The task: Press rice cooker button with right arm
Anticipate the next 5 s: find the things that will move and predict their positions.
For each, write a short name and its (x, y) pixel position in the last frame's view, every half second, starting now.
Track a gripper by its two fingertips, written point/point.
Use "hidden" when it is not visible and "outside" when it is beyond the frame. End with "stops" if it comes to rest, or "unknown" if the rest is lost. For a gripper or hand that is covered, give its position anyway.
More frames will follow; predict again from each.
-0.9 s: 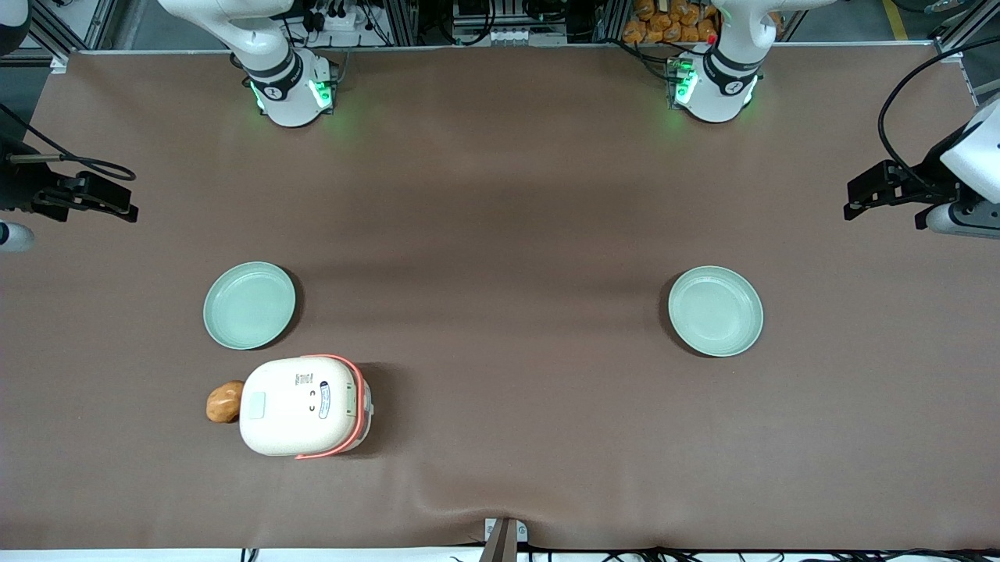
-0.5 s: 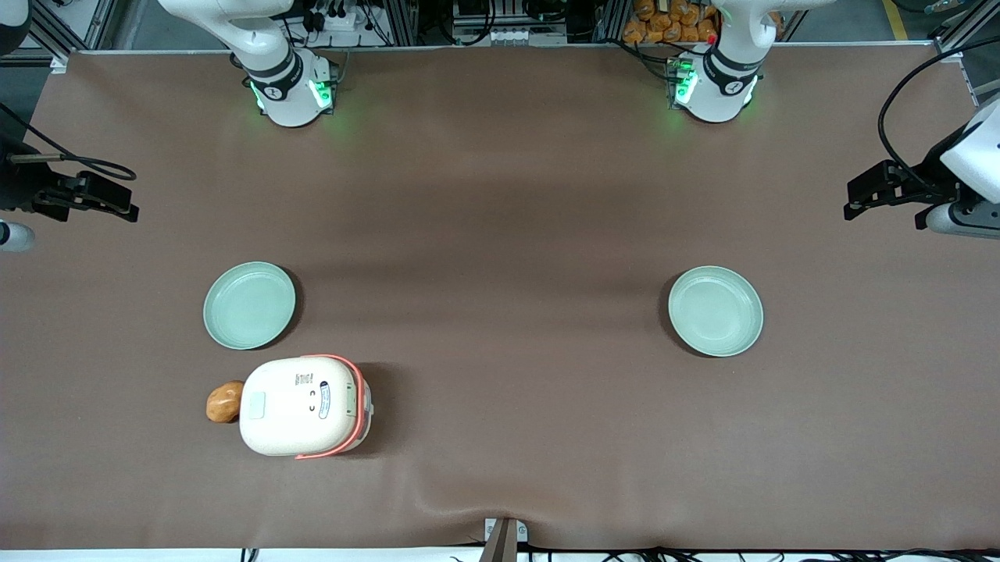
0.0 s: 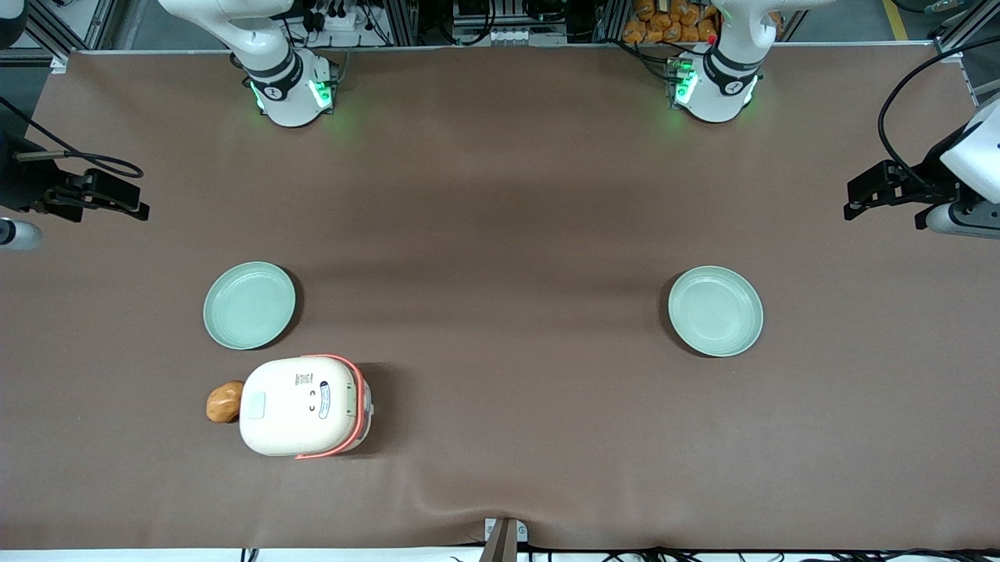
gripper: (85, 217)/(146, 215) (92, 218)/(151, 214) (90, 267)/(146, 263) (176, 352)/(184, 352) (225, 392)/(228, 392) (252, 402)/(256, 402) (258, 399)/(262, 399) (258, 401)/(262, 401) (260, 403)/(263, 402) (250, 402)/(258, 401) (210, 381)/(245, 377)

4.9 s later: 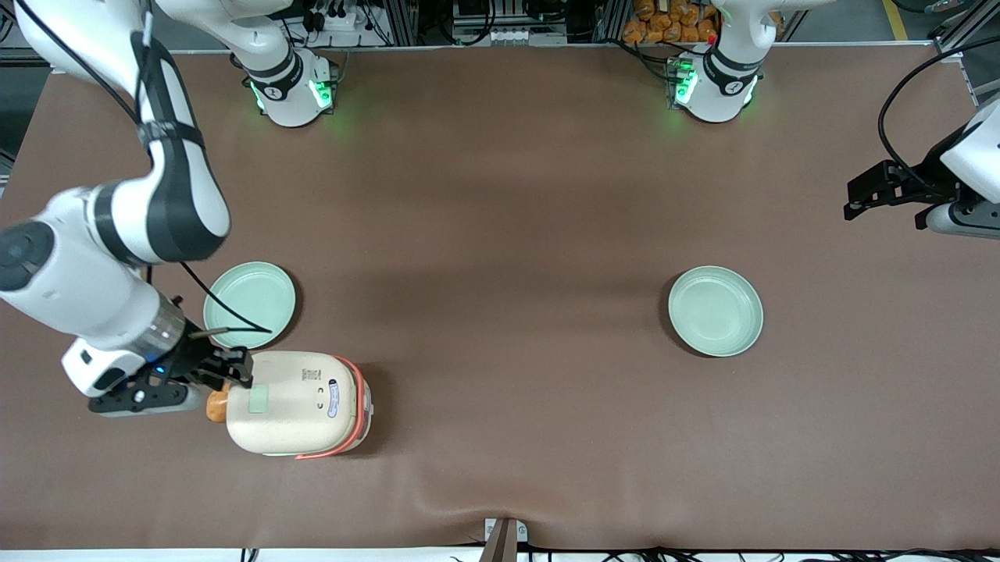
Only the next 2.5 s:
gripper: (223, 386)/(249, 383) (172, 338)/(228, 332) (123, 241)/(181, 236) (76, 206)/(135, 202) (49, 189)/(109, 188) (29, 186)/(91, 187)

